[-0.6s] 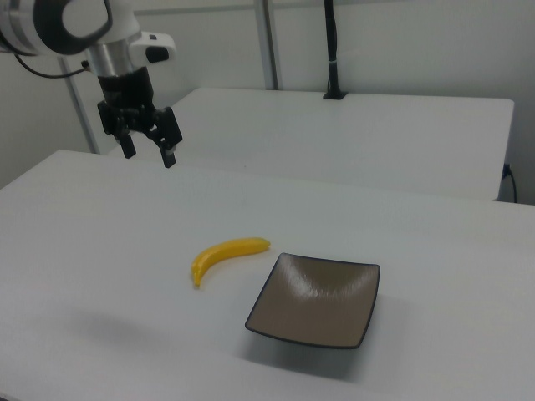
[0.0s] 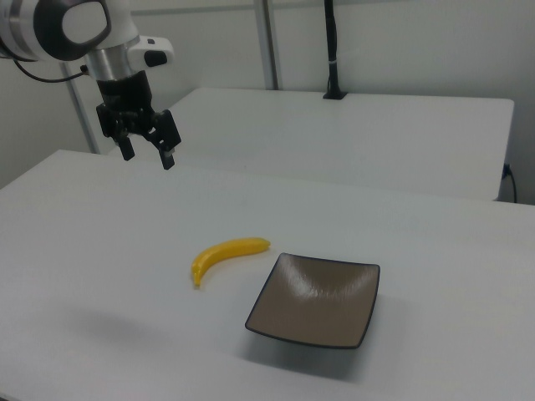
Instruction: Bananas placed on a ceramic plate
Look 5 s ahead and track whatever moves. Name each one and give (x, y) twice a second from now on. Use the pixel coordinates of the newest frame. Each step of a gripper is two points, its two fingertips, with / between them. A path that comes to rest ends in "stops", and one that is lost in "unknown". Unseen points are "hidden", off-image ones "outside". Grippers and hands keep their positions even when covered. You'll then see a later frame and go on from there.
yellow banana: (224, 252) (224, 252) (224, 252) (224, 252) (224, 252) (224, 252) (225, 251) (226, 249) (225, 224) (224, 196) (233, 187)
gripper: (169, 168)/(133, 159) (164, 163)/(127, 156) (195, 177)/(162, 169) (216, 199)/(185, 190) (225, 226)/(195, 217) (231, 252)/(203, 240) (233, 260)/(207, 248) (227, 260)/(215, 255) (227, 256)/(217, 252) (225, 213)/(214, 209) (228, 186)/(214, 183)

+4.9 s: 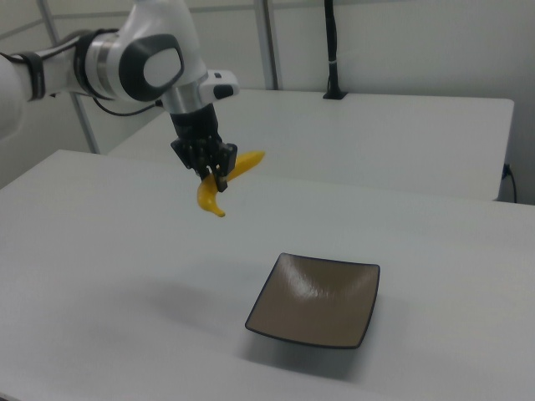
yellow banana: (223, 177) (257, 209) (291, 241) (323, 273) (320, 283) (316, 294) (313, 302) (309, 302) (301, 301) stops
gripper: (224, 191)/(211, 188) (253, 188)/(237, 187) (290, 224)/(271, 223) (328, 280)/(309, 278) (327, 305)/(310, 303) (319, 306)/(302, 303) (316, 310)/(300, 307) (322, 310)/(294, 304) (332, 303)/(287, 294) (312, 225)/(263, 219) (233, 169)/(190, 158)

